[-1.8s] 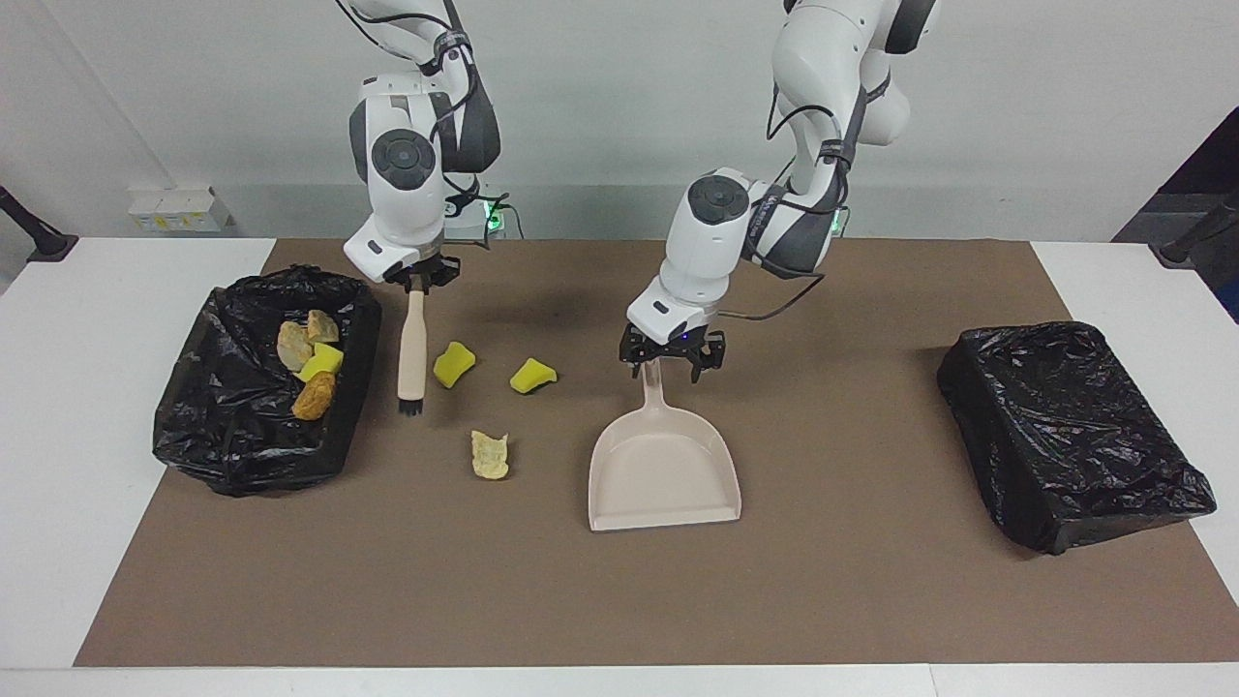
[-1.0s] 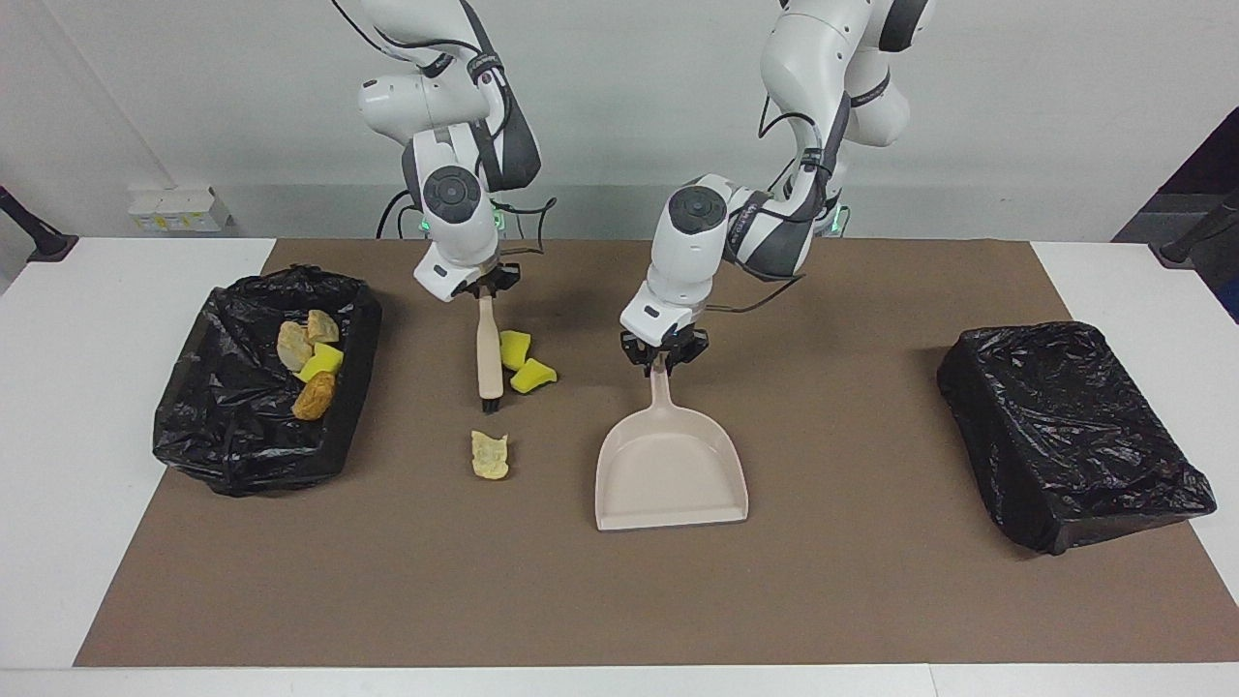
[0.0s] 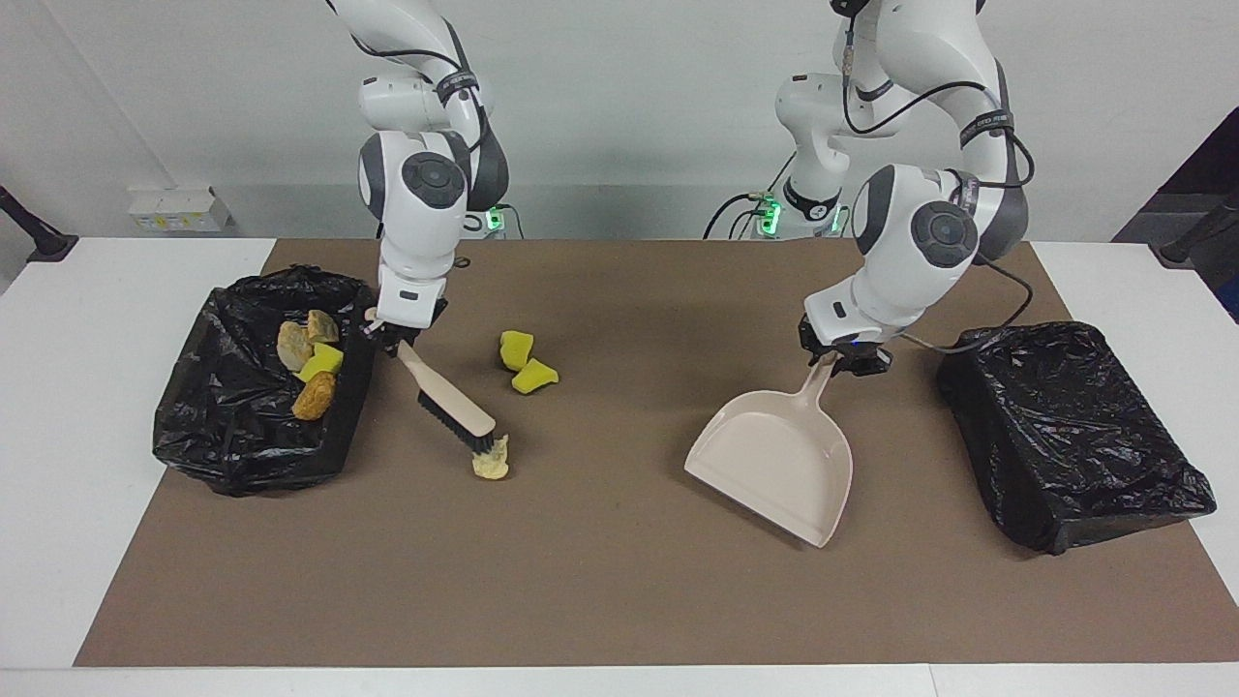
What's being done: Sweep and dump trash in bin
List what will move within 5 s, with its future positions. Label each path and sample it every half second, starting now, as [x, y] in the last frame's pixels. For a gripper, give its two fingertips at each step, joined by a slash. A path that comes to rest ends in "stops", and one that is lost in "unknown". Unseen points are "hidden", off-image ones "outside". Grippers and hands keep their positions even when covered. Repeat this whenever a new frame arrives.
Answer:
beige hand brush: [432, 385] [426, 427] [455, 398] [469, 364] [448, 358] [432, 352] [574, 343] [600, 334] [566, 333] [511, 357] [536, 373]
beige dustpan: [776, 453] [782, 432] [754, 406] [690, 381] [680, 375] [670, 370] [670, 371] stops
yellow sponge piece: [515, 348] [515, 348] [515, 348] [515, 348] [515, 348] [517, 348] [603, 344] [640, 344] [648, 349] stops
yellow sponge piece: [532, 376] [532, 376] [532, 376] [554, 360] [554, 360] [555, 360] [633, 358] [672, 370] [674, 376] stops
pale crumpled food scrap: [492, 457] [490, 453] [510, 420] [530, 393] [530, 393] [532, 393] [601, 388] [629, 384] [620, 387] stops
robot's left gripper: [819, 364]/[836, 374] [862, 370]/[874, 386] [827, 363]/[833, 380] [768, 342]/[774, 357] [750, 335]/[756, 350] [751, 335]/[756, 350] [751, 335]/[756, 350] [750, 339]/[755, 354] [747, 345]/[752, 360] [748, 347]/[753, 361] [756, 351]/[761, 366]
robot's right gripper: [389, 357]/[402, 350] [382, 403]/[394, 394] [426, 341]/[439, 335] [434, 315]/[448, 313] [421, 298]/[435, 298] [496, 302]/[509, 302] [586, 293]/[598, 293] [612, 286]/[625, 285] [505, 297]/[519, 293] [471, 331]/[484, 326] [566, 331]/[579, 328]

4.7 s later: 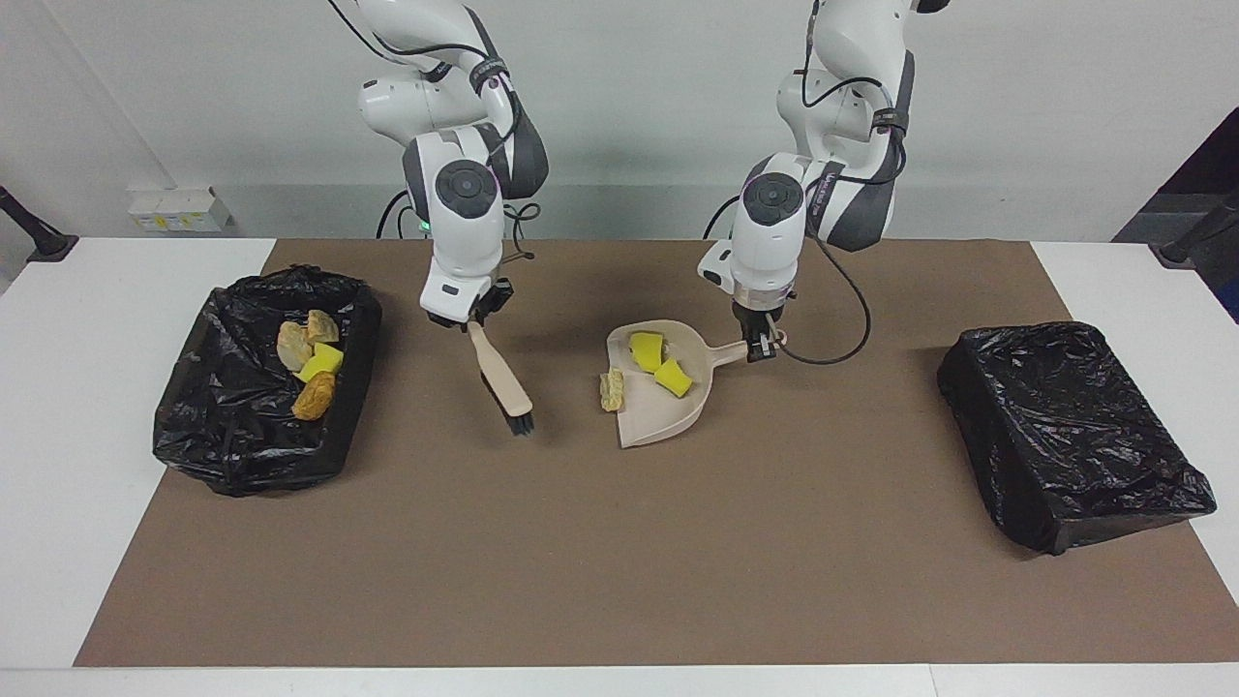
beige hand brush: [496, 368] [560, 375] [613, 356] [617, 341] [607, 315] [606, 293] [625, 297] [628, 313] stops
beige dustpan: [664, 378] [672, 381] [674, 382] [685, 383] [714, 375] [772, 359] [843, 358] [937, 368] [1007, 368] [1087, 378] [1128, 378]
yellow sponge piece: [647, 350] [652, 352] [659, 352] [678, 352] [707, 344] [762, 327] [832, 323] [920, 333] [983, 330] [1059, 341] [1081, 346]
yellow sponge piece: [672, 378] [677, 381] [683, 382] [696, 387] [726, 382] [785, 368] [860, 366] [956, 373] [1027, 367] [1103, 378] [1123, 383]
pale crumpled food scrap: [612, 391] [616, 391] [644, 375] [656, 373] [684, 363] [741, 347] [814, 346] [906, 360] [975, 359] [1047, 372] [1068, 378]
robot's left gripper: [752, 349]/[756, 364] [756, 351]/[760, 366] [758, 358]/[761, 373] [783, 364]/[787, 379] [813, 362]/[817, 377] [858, 339]/[864, 356] [944, 341]/[951, 357] [1044, 335]/[1055, 351] [1141, 313]/[1156, 330] [1202, 320]/[1217, 337] outside
robot's right gripper: [508, 335]/[521, 331] [588, 321]/[600, 317] [618, 303]/[630, 300] [591, 281]/[604, 277] [572, 256]/[586, 254] [598, 240]/[611, 239] [612, 249]/[625, 248] [619, 273]/[631, 272] [613, 273]/[639, 271] [576, 295]/[624, 291] [510, 299]/[566, 296]

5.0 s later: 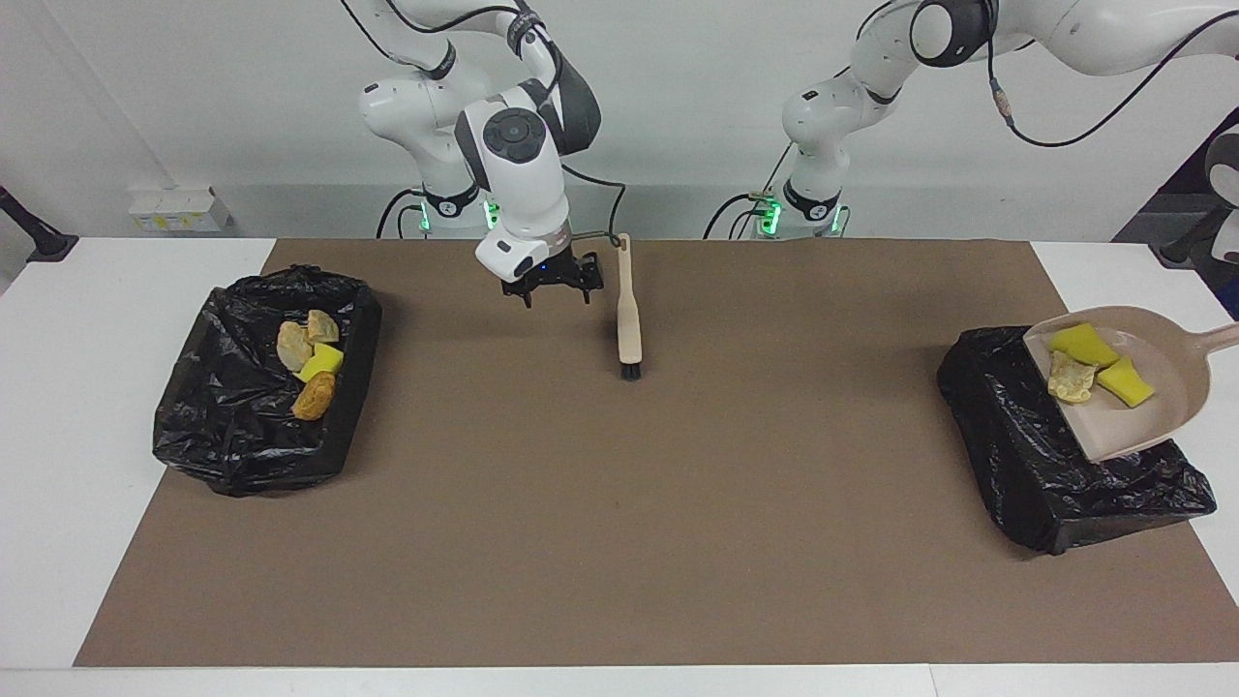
beige dustpan: [1127, 378] [1163, 389] [1173, 377] [1182, 365] [1128, 362] [980, 384] [859, 410] [776, 443] [696, 466] [649, 476] [635, 474]
yellow sponge piece: [1082, 345] [1056, 388] stops
yellow sponge piece: [1125, 381] [1078, 425] stops
pale crumpled food scrap: [1071, 378] [1012, 381] stops
robot's left gripper: outside outside outside outside [1193, 276]/[1209, 295] [1051, 310]/[1066, 328] [946, 328]/[962, 343] [816, 354]/[834, 364] [692, 371]/[710, 376] [643, 384]/[660, 386] [648, 369]/[678, 370]
robot's right gripper: [513, 299]/[568, 297] [398, 286]/[461, 287] [311, 237]/[379, 241] [299, 223]/[368, 227] [287, 226]/[356, 231] stops

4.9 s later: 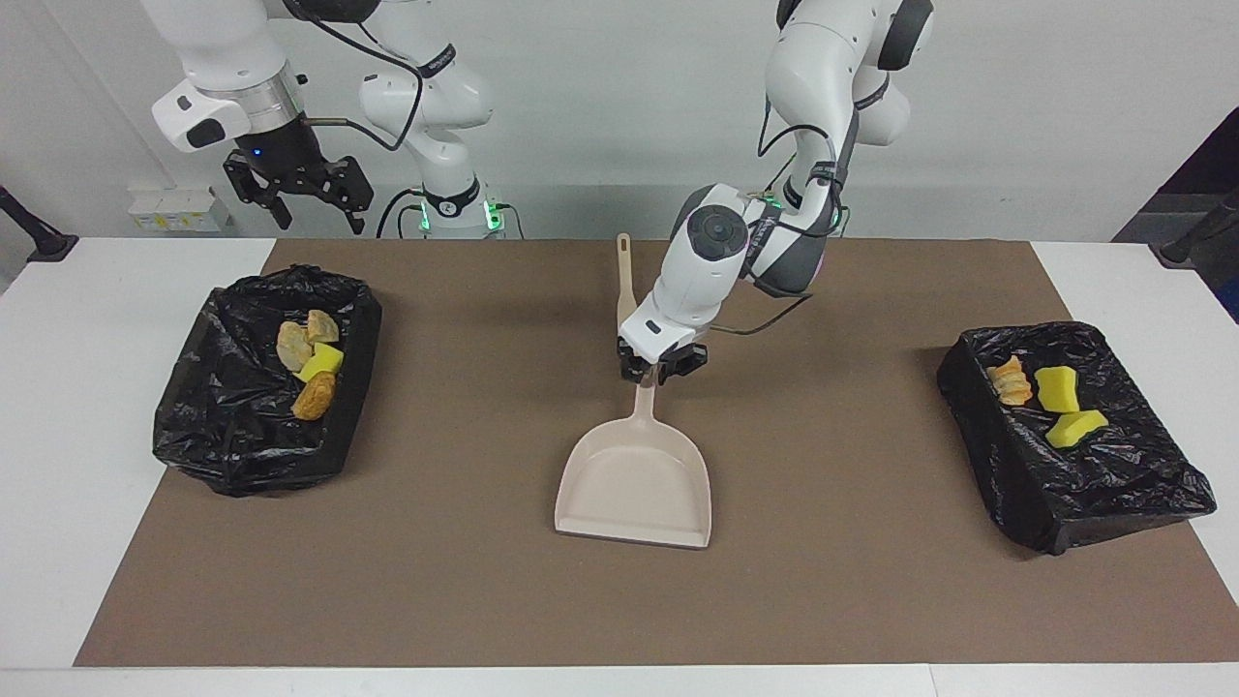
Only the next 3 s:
robot's left gripper: [642, 376]/[666, 378] [713, 370]/[767, 364] [848, 380]/[906, 383] [928, 334]/[989, 343] [938, 274]/[1007, 281] stops

